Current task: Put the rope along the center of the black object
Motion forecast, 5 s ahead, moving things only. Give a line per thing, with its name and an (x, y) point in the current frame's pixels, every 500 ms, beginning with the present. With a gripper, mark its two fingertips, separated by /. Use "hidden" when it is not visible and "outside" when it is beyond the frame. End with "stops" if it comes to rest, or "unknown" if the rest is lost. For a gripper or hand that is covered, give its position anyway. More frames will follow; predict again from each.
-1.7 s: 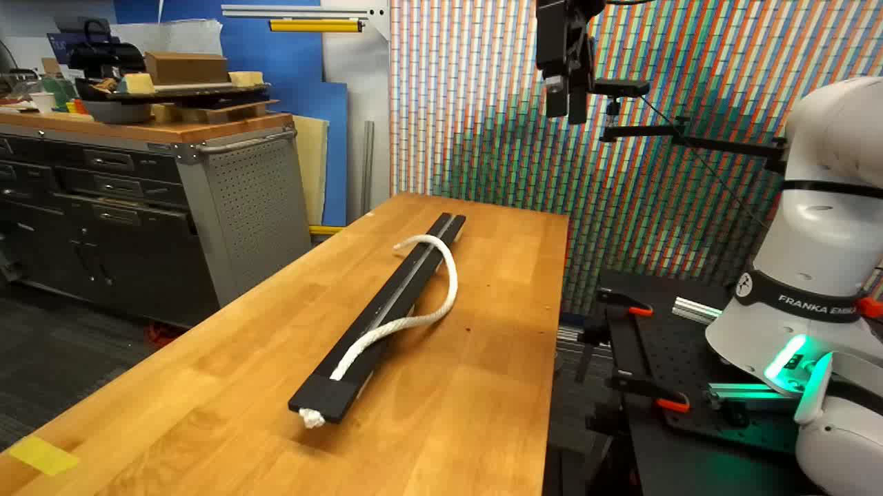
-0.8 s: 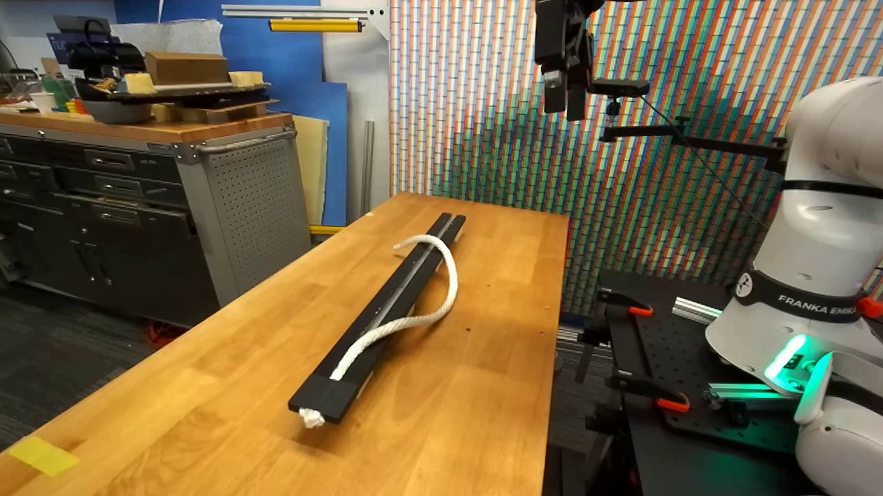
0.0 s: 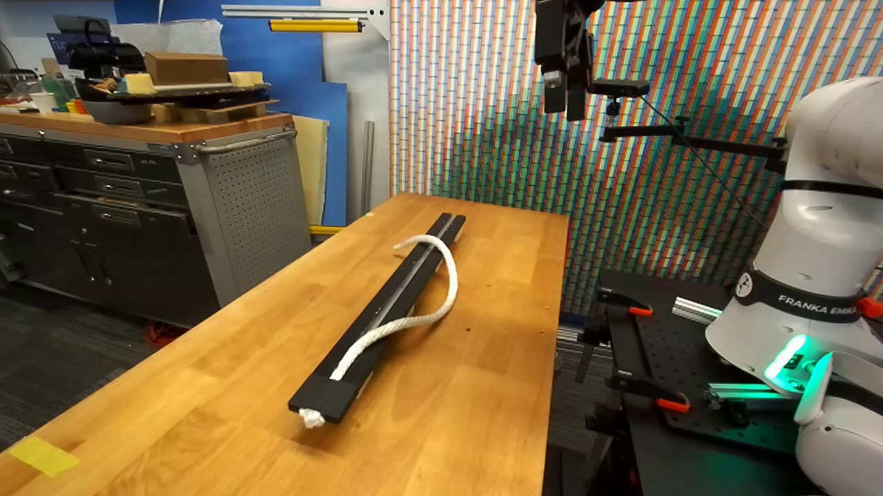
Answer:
gripper: (574, 121)/(554, 114) (574, 121)/(554, 114) (570, 122)/(549, 115) (524, 108)/(500, 106) (461, 99)/(432, 101) (414, 108)/(382, 115) (393, 119)/(361, 129) (402, 123)/(372, 136) (402, 121)/(371, 134) (416, 149)/(387, 165) (425, 176)/(394, 188)

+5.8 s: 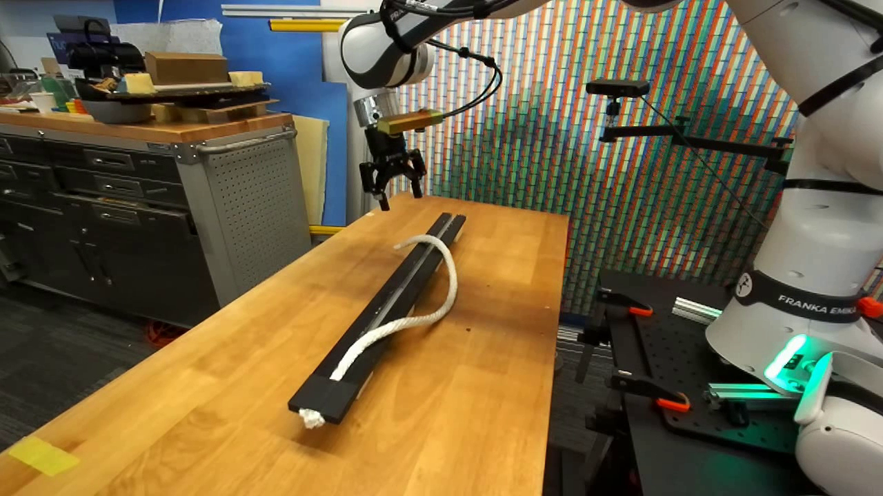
gripper: (418, 199)/(387, 211) (417, 202)/(387, 214) (420, 222)/(391, 236) (416, 223)/(387, 237) (424, 227)/(398, 243) (426, 233)/(404, 248) (417, 241)/(409, 247) (411, 243)/(409, 244) (415, 225)/(412, 227) (425, 207)/(422, 209) (445, 210)/(442, 211)

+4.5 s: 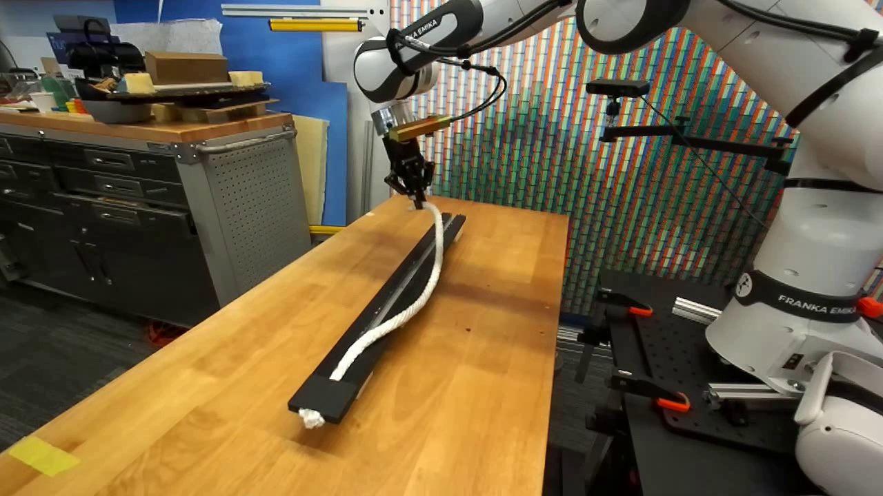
gripper: (424, 208)/(421, 209) (444, 210)/(441, 211) (451, 200)/(447, 201) (457, 190)/(453, 191) (447, 198)/(443, 198) (444, 201)/(440, 201) (453, 211)/(449, 212) (457, 219)/(454, 219) (455, 220)/(452, 220) stops

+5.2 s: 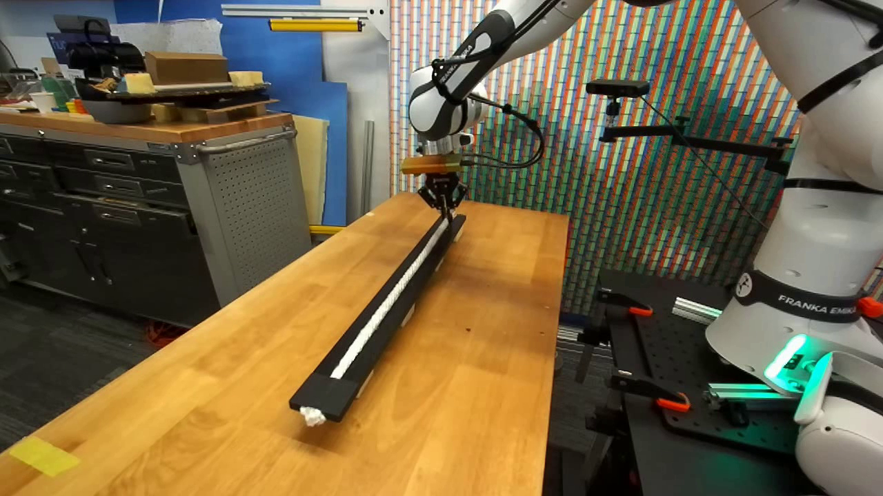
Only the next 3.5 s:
gripper: (450, 222)/(446, 222) (449, 222)/(446, 222) (454, 222)/(434, 223) (456, 220)/(431, 221) (452, 200)/(419, 201) (445, 171)/(409, 175) (445, 158)/(410, 165) (456, 160)/(426, 169)

